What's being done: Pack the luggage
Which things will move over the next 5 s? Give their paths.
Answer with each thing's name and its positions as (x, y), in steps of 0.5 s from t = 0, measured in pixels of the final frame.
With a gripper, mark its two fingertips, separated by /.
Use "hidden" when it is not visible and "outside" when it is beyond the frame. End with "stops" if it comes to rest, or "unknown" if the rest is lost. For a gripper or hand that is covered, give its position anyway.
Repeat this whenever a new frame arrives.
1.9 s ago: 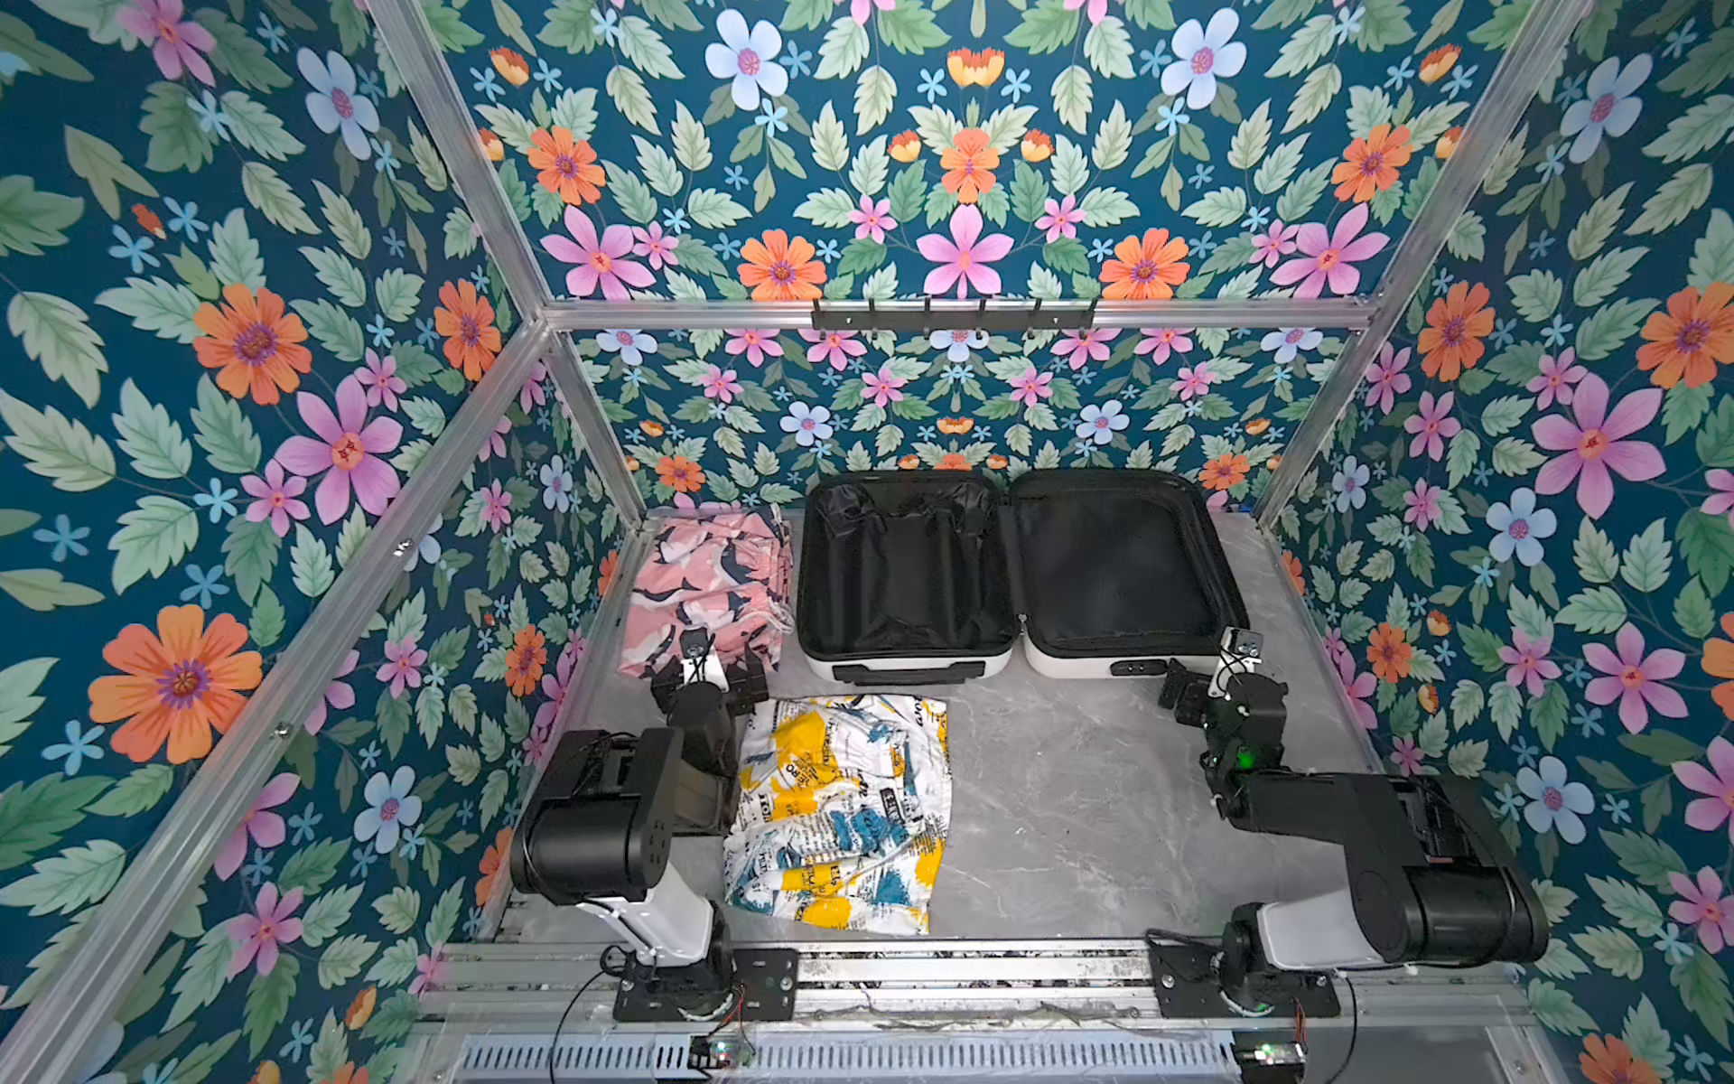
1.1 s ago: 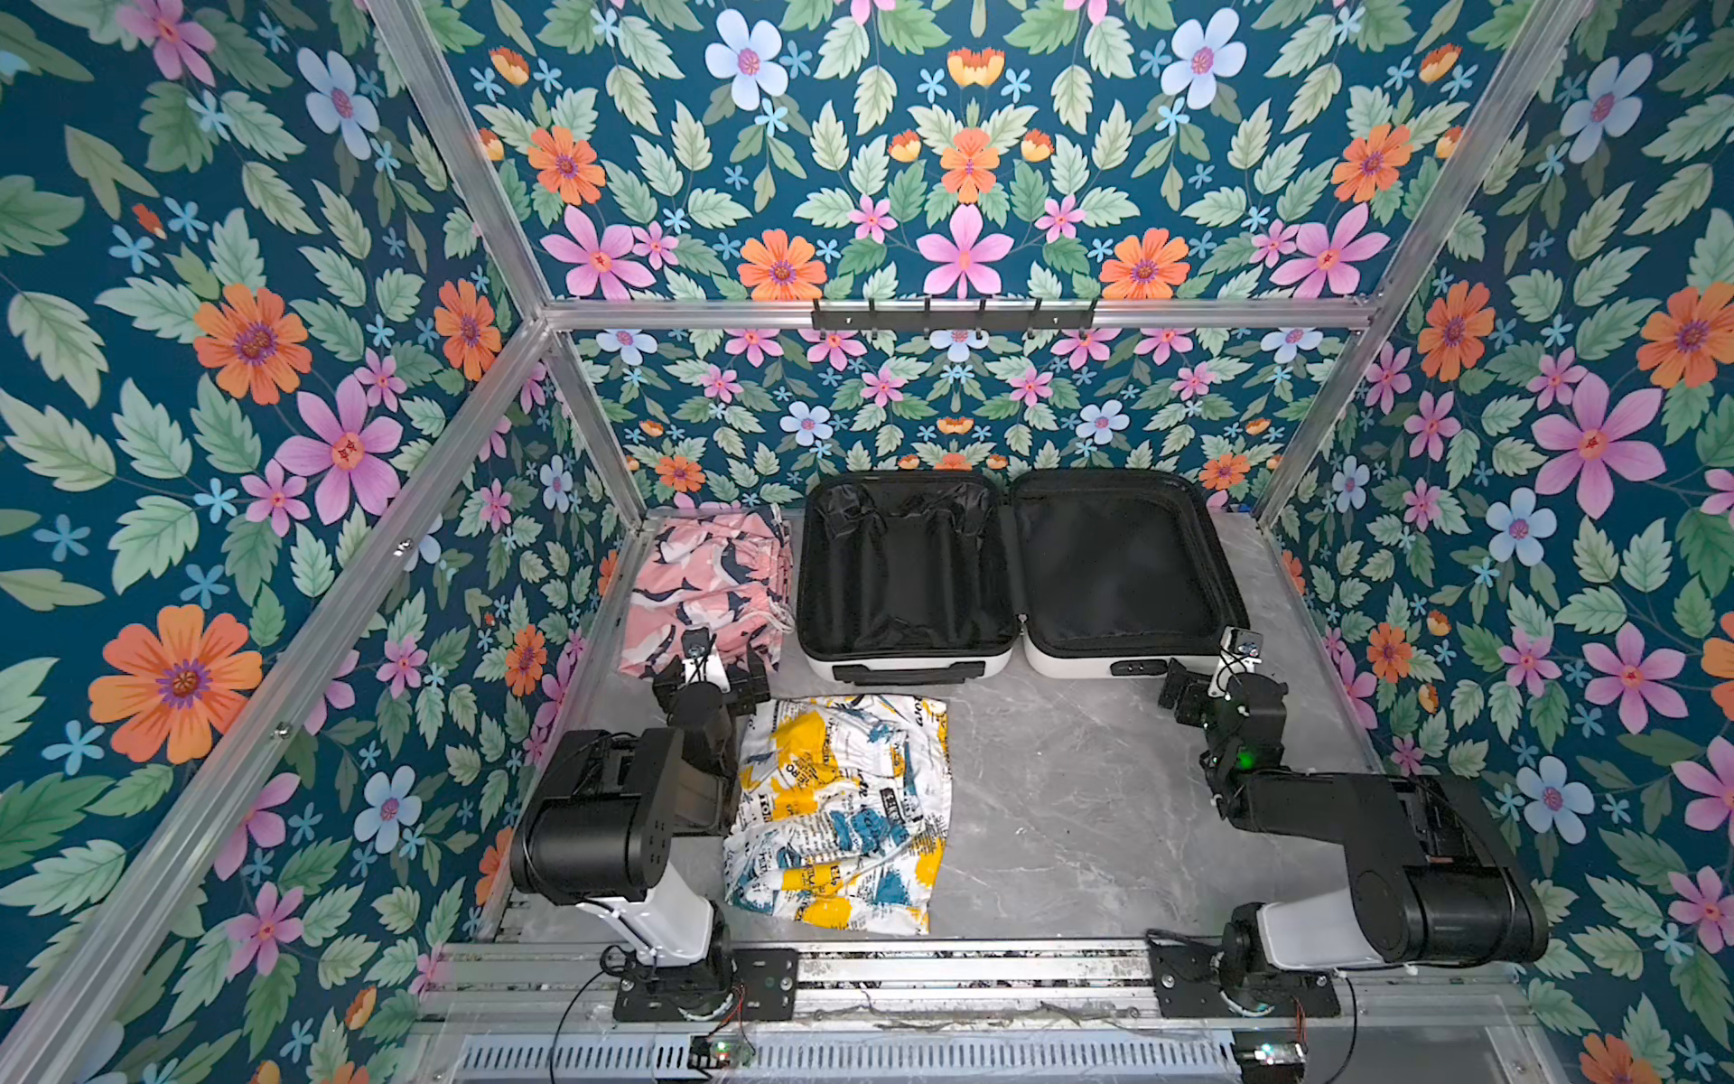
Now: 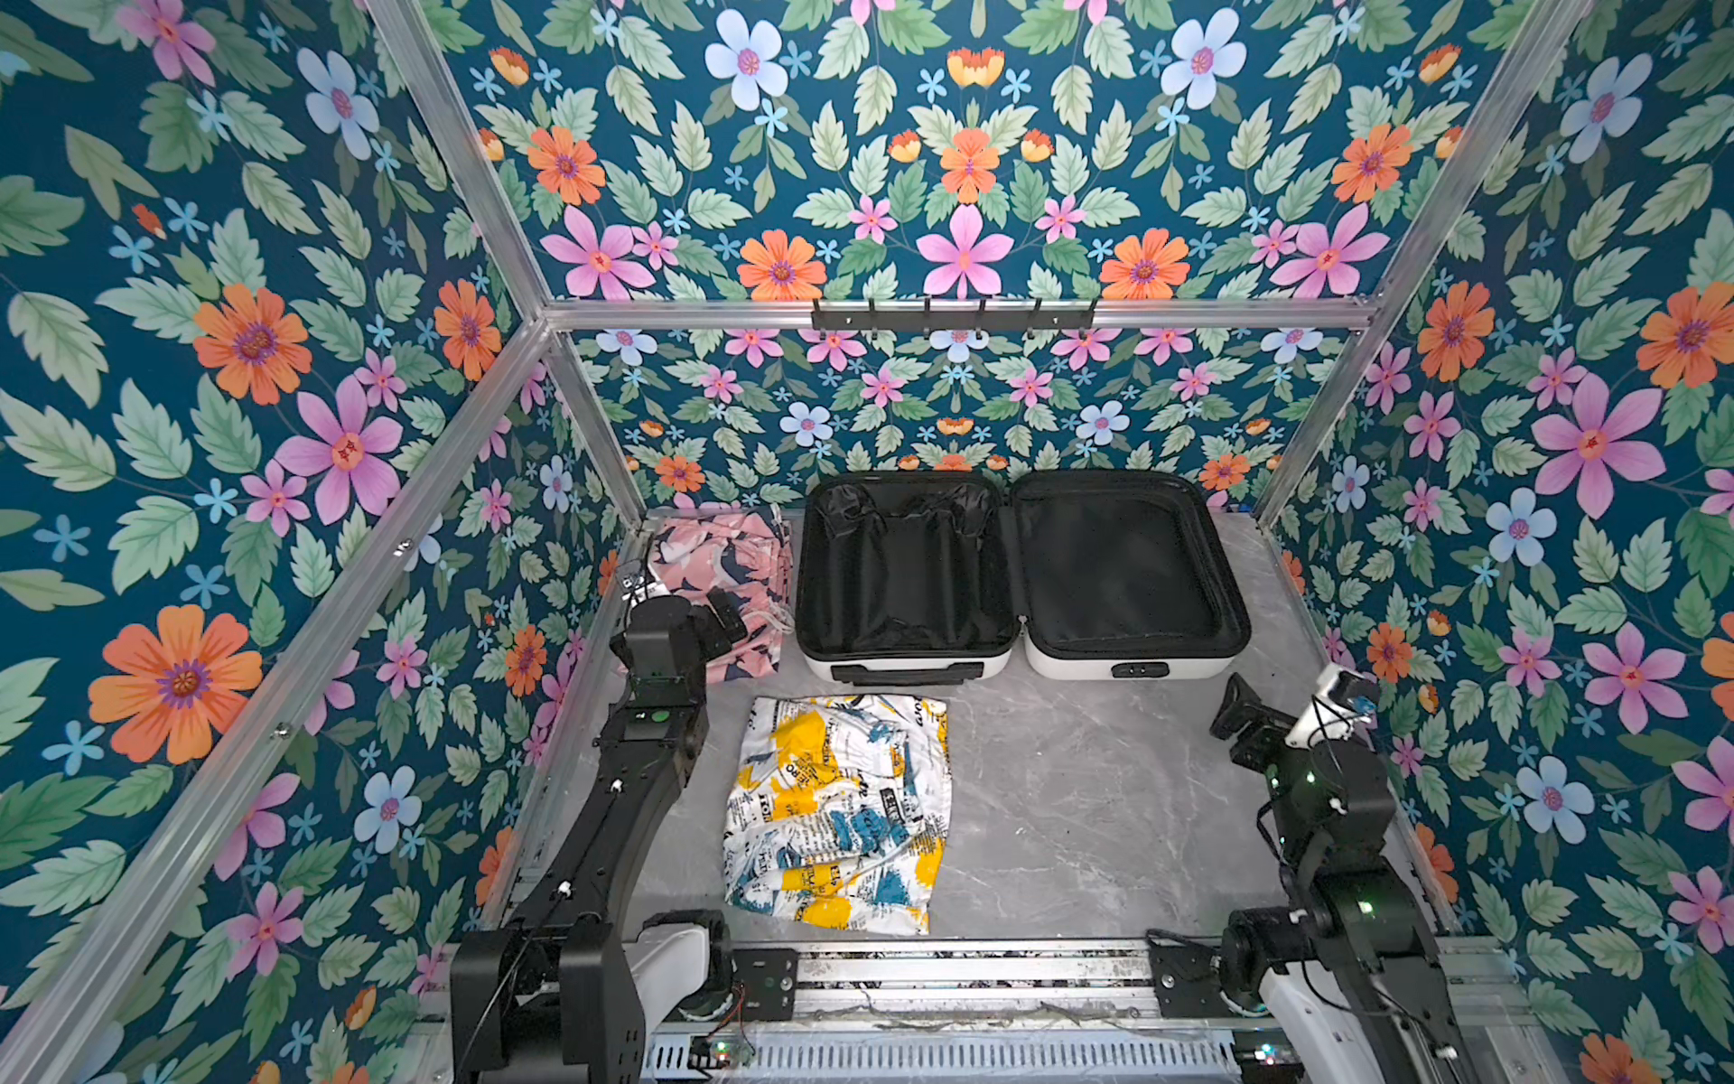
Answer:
white, yellow and blue patterned garment: (840, 810) (840, 810) (840, 810) (840, 810) (838, 808) (818, 797) (794, 767) (771, 734) (827, 616) (916, 558) (911, 569)
robot's left gripper: (651, 619)/(716, 591) (713, 731)/(769, 695) (721, 839)/(769, 787) (732, 830)/(775, 781) (755, 819)/(777, 793) (758, 790)/(758, 790) (741, 757)/(741, 757) (733, 674)/(733, 674) (799, 533)/(799, 533) (922, 471)/(922, 471) (892, 502)/(892, 502)
robot's right gripper: (1229, 677)/(1302, 705) (1126, 704)/(1173, 733) (937, 776)/(998, 783) (927, 818)/(987, 834) (892, 810)/(942, 829) (885, 797)/(894, 800) (877, 778)/(878, 779) (855, 741)/(855, 742) (893, 654)/(894, 655) (974, 594)/(975, 594) (963, 583)/(964, 584)

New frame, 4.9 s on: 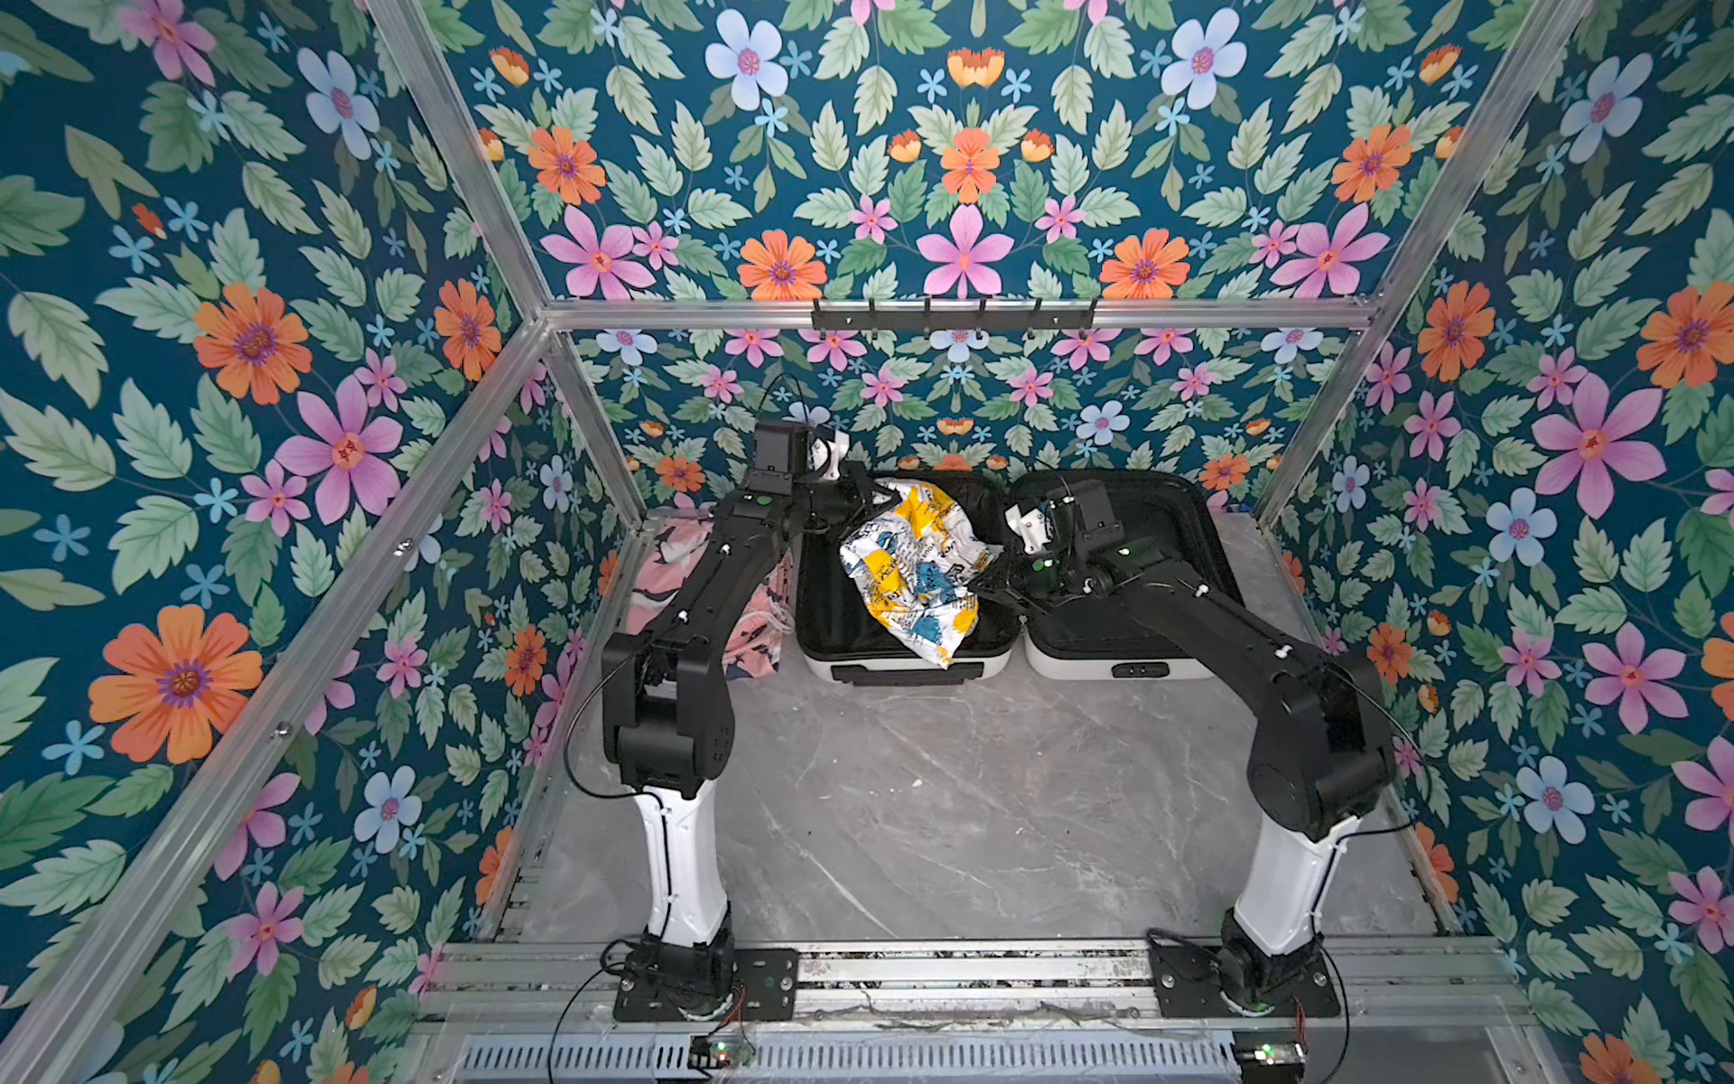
pink patterned garment: (707, 596) (707, 596) (707, 596) (707, 596) (707, 596) (707, 596) (710, 606) (724, 658) (757, 730) (779, 771) (768, 769)
robot's left gripper: (901, 495)/(901, 495) (864, 508)/(864, 508) (836, 529)/(856, 517) (751, 518)/(785, 499) (603, 631)/(636, 589) (622, 659)/(651, 622) (655, 661)/(655, 661) (716, 742)/(716, 742) (776, 816)/(776, 816) (785, 891)/(792, 884) (724, 869)/(762, 810)
robot's right gripper: (970, 586)/(970, 586) (940, 574)/(940, 574) (938, 579)/(954, 589) (926, 550)/(957, 562) (872, 607)/(909, 614) (862, 612)/(898, 619) (862, 614)/(892, 621) (855, 690)/(890, 696) (913, 728)/(949, 738) (911, 747)/(948, 755) (866, 746)/(899, 753)

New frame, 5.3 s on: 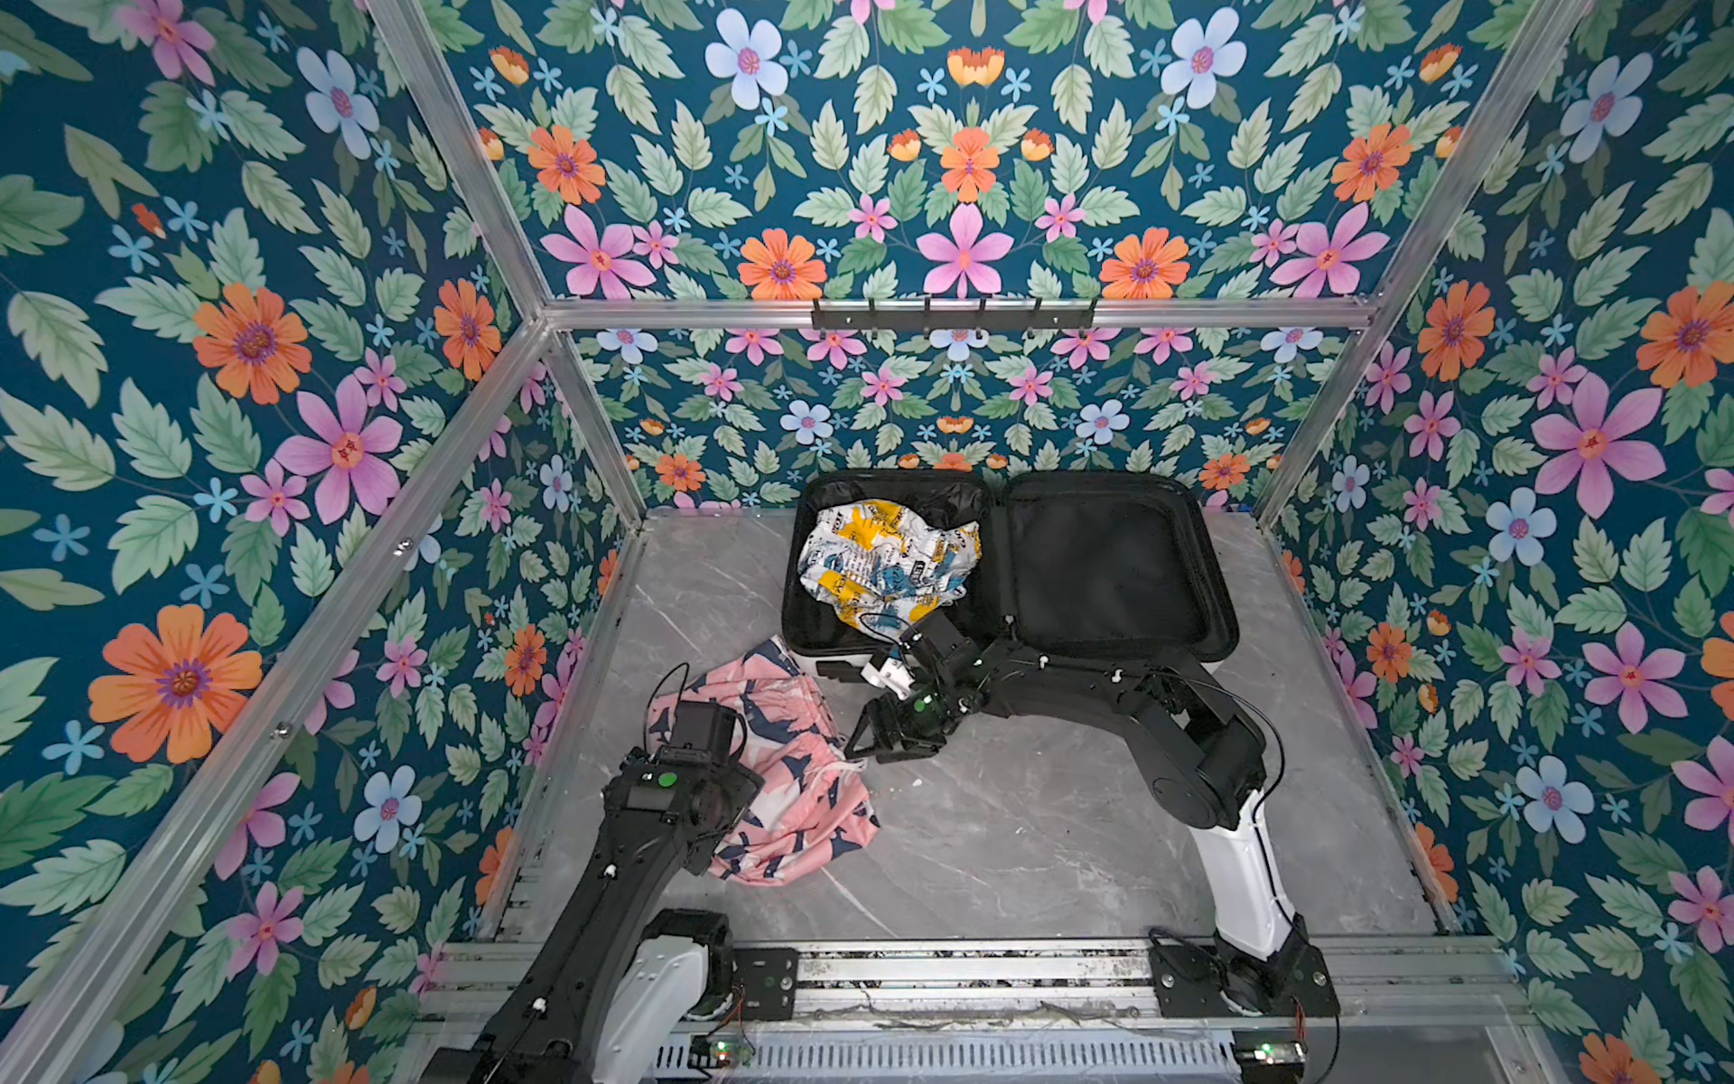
pink patterned garment: (761, 767) (757, 760) (752, 752) (748, 745) (775, 594) (852, 497) (897, 509) (893, 563) stops
robot's left gripper: (707, 844)/(743, 793) (733, 832)/(733, 832) (733, 826)/(733, 826) (690, 745)/(690, 745) (707, 552)/(707, 552) (816, 421)/(816, 421) (844, 507)/(844, 507) (843, 596)/(843, 596) (802, 582)/(832, 559) (840, 553)/(864, 537) (838, 567)/(860, 551)
robot's right gripper: (850, 753)/(880, 758) (834, 770)/(861, 775) (831, 776)/(831, 777) (766, 706)/(767, 706) (795, 565)/(797, 566) (896, 462)/(898, 463) (938, 513)/(939, 515) (949, 589)/(951, 590) (956, 550)/(974, 565) (916, 560)/(929, 569) (925, 575)/(947, 589)

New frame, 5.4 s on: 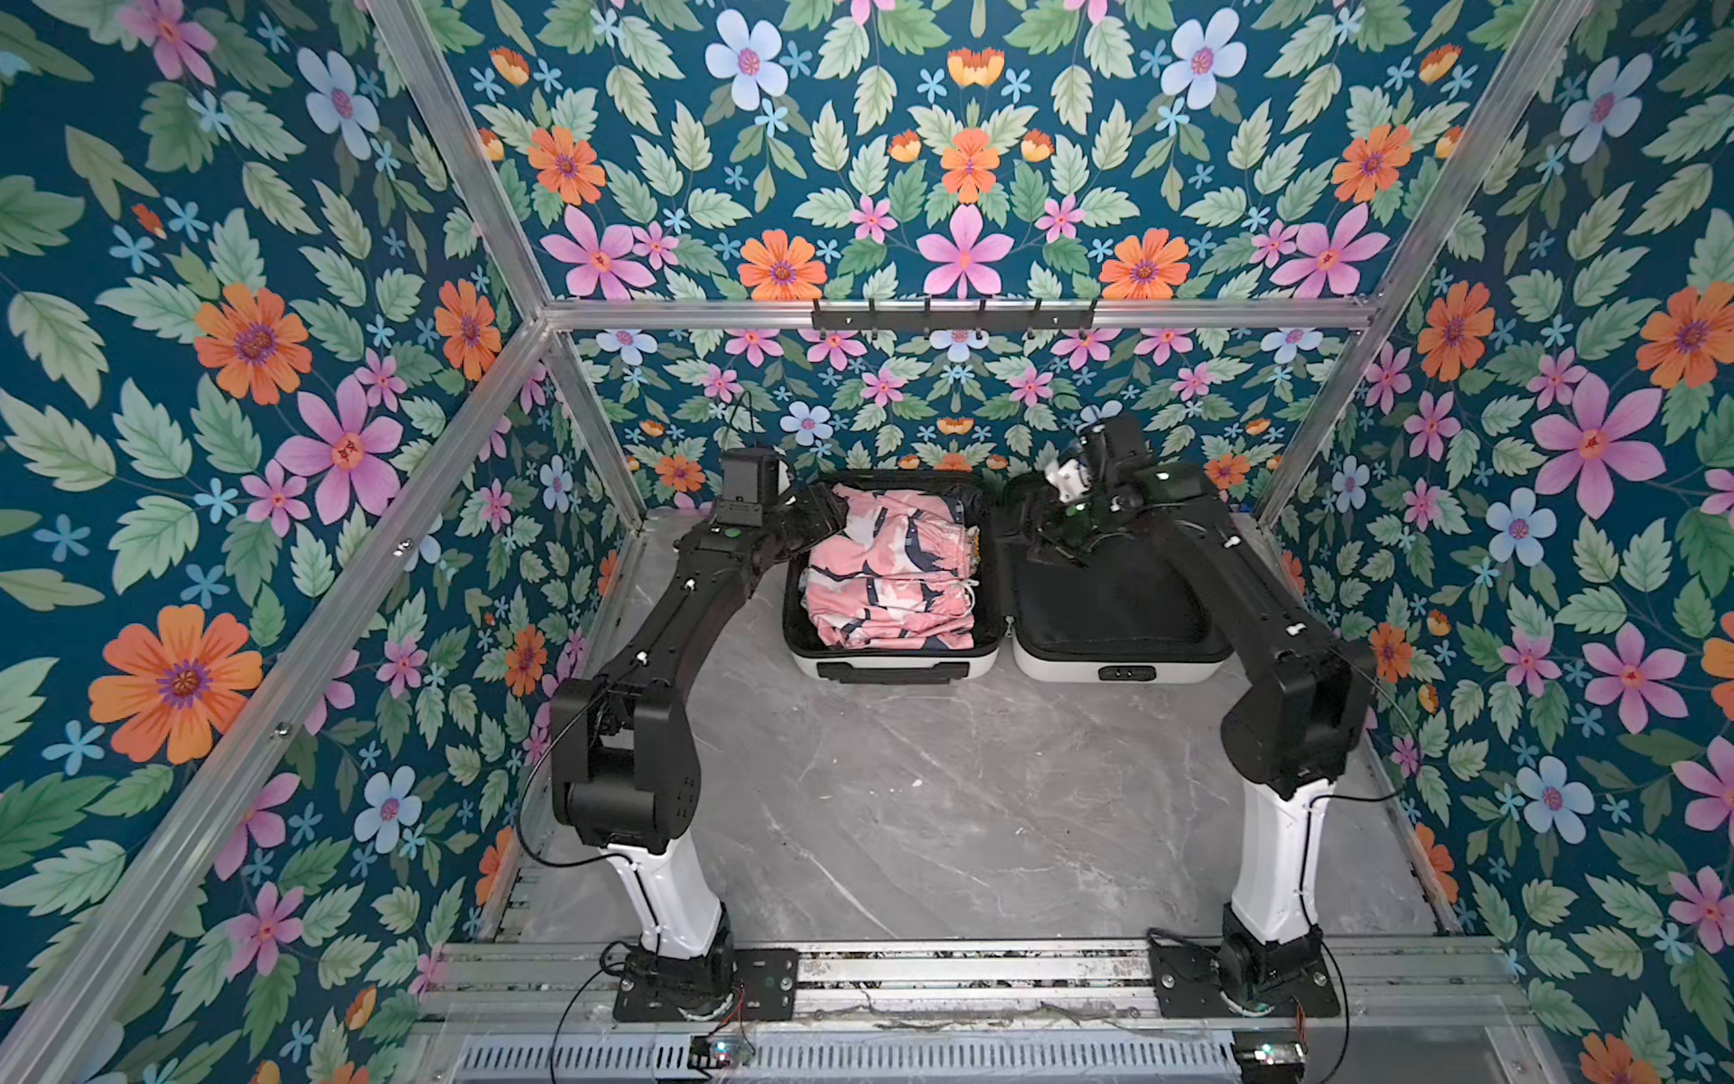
pink patterned garment: (889, 569) (889, 569) (889, 569) (886, 569) (864, 599) (885, 619) (902, 621) hidden hidden hidden hidden
white suitcase with black lining: (1005, 575) (1005, 575) (1005, 575) (1000, 575) (989, 599) (987, 579) (926, 572) (904, 583) stops
robot's left gripper: (813, 522)/(844, 504) (763, 639)/(792, 623) (784, 630)/(797, 623) (791, 628)/(791, 628) (765, 660)/(765, 660) (796, 689)/(796, 689) (822, 694)/(849, 684) (755, 705)/(783, 685) (726, 570)/(748, 543) (739, 511)/(754, 490) (785, 504)/(790, 489)
robot's right gripper: (999, 534)/(1028, 553) (1207, 579)/(1239, 608) (1215, 588)/(1243, 611) (1207, 608)/(1210, 610) (1212, 611)/(1215, 614) (1169, 541)/(1173, 542) (890, 585)/(906, 587) (887, 602)/(917, 605) (1028, 581)/(1062, 607) (1036, 634)/(1066, 667) (1059, 628)/(1084, 664)

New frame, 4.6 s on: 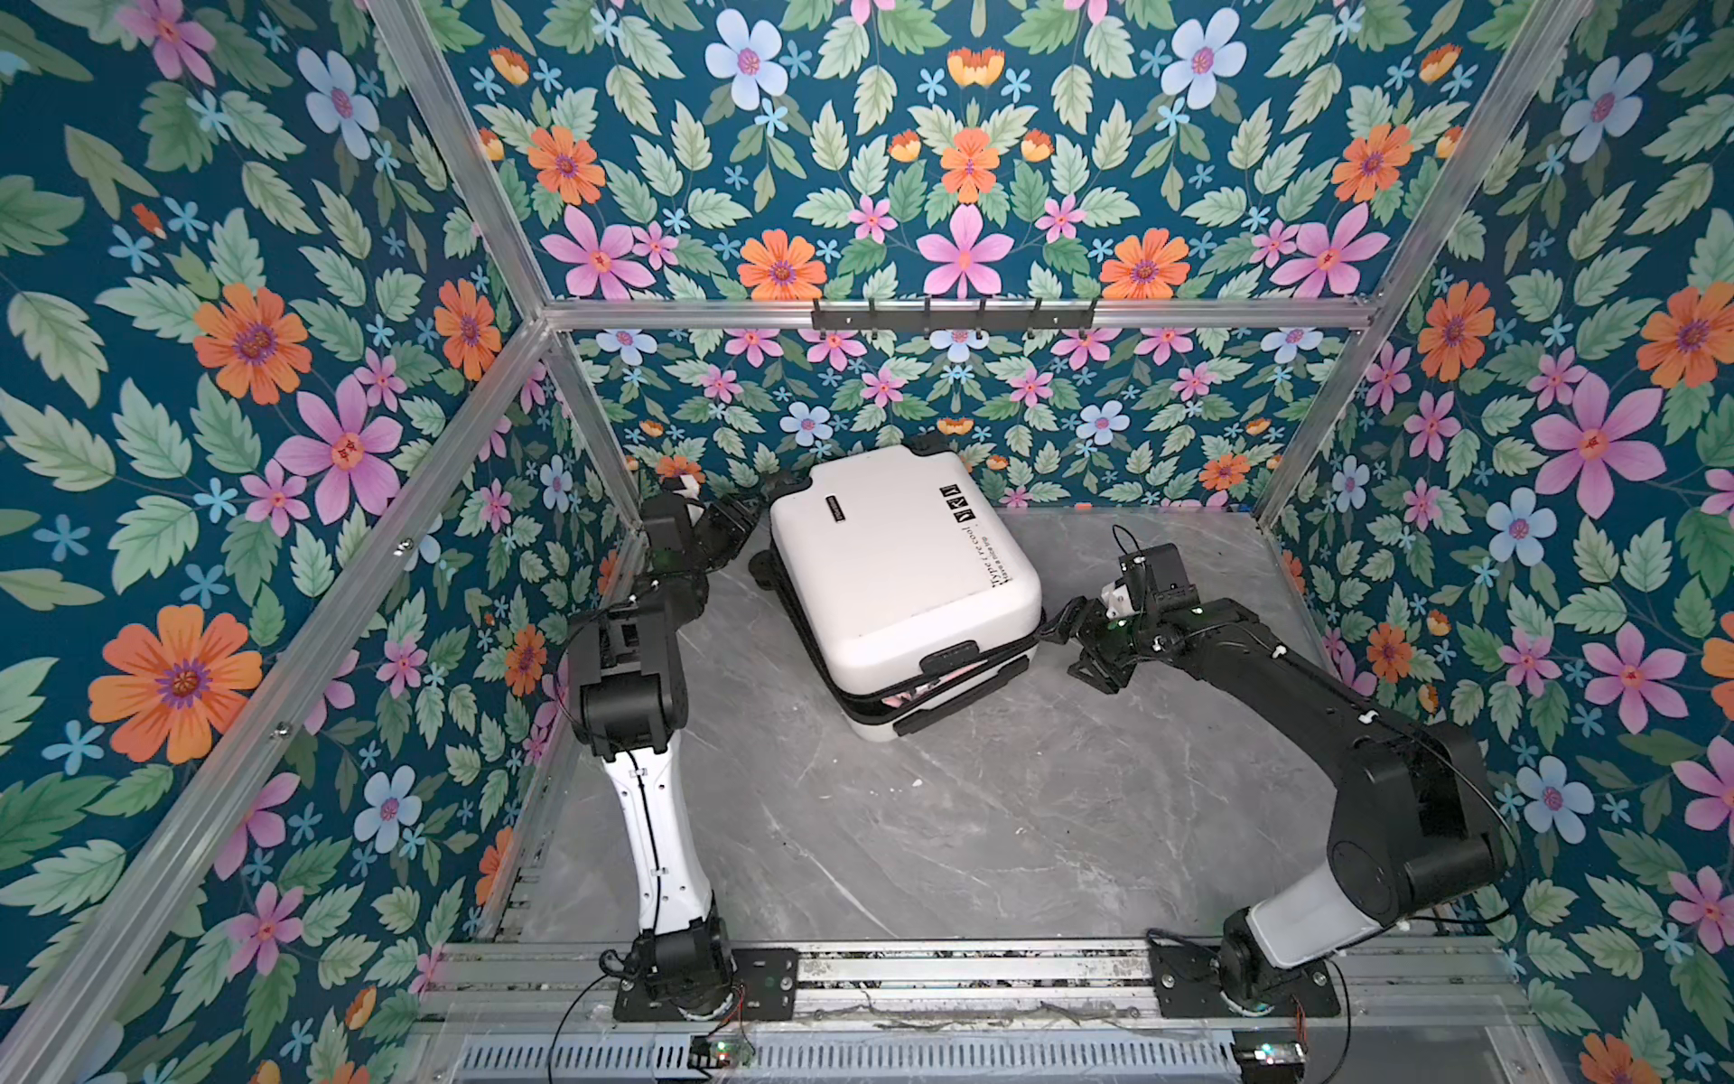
white suitcase with black lining: (902, 585) (937, 585) (1031, 582) (1024, 577) (1024, 577) (1036, 596) (1039, 604) (1031, 603) stops
robot's left gripper: (748, 511)/(760, 492) (804, 511)/(808, 496) (906, 567)/(922, 559) (809, 543)/(837, 529) (858, 519)/(875, 512) (899, 582)/(909, 580) (911, 641)/(927, 638) (913, 650)/(932, 647) (841, 636)/(864, 628) (829, 614)/(849, 601) (811, 533)/(827, 520)
robot's right gripper: (1039, 635)/(1069, 669) (1070, 627)/(1096, 663) (1143, 648)/(1173, 686) (1172, 668)/(1200, 710) (1157, 619)/(1181, 655) (1168, 615)/(1194, 651) (1157, 576)/(1185, 609) (1132, 536)/(1166, 565) (1167, 560)/(1202, 594) (1164, 586)/(1195, 619) (1161, 675)/(1180, 699)

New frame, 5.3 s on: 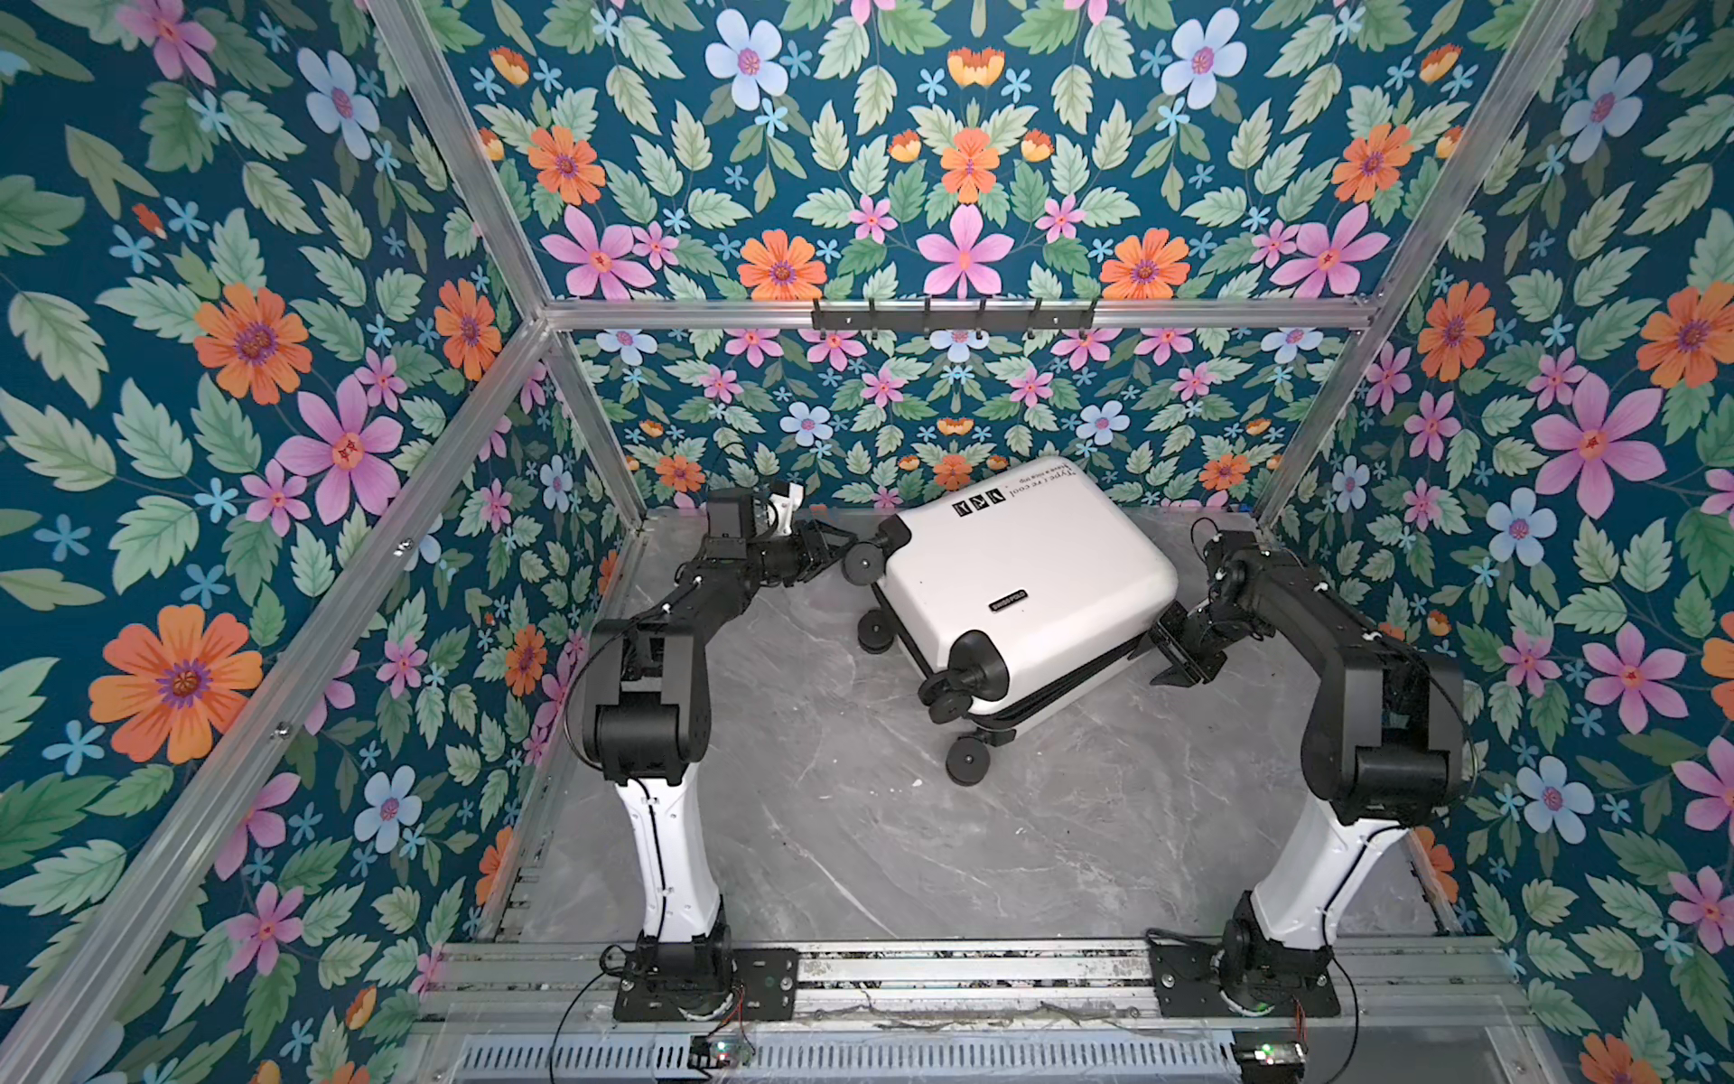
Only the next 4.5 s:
white suitcase with black lining: (1024, 599) (1031, 588) (967, 577) (967, 577) (967, 577) (967, 577) (978, 567) stops
robot's left gripper: (847, 546)/(857, 536) (923, 629)/(938, 625) (950, 675)/(967, 673) (860, 693)/(882, 693) (879, 666)/(894, 669) (884, 667)/(904, 675) (898, 638)/(918, 644) (882, 630)/(903, 636) (846, 570)/(867, 577) (858, 644)/(897, 660)
robot's right gripper: (1129, 657)/(1148, 680) (1131, 594)/(1154, 612) (1090, 570)/(1117, 592) (1123, 570)/(1149, 599) (1143, 618)/(1173, 646) (1169, 628)/(1202, 657) (1164, 634)/(1197, 666) (1166, 628)/(1199, 661) (1206, 579)/(1265, 618) (1203, 565)/(1247, 595)

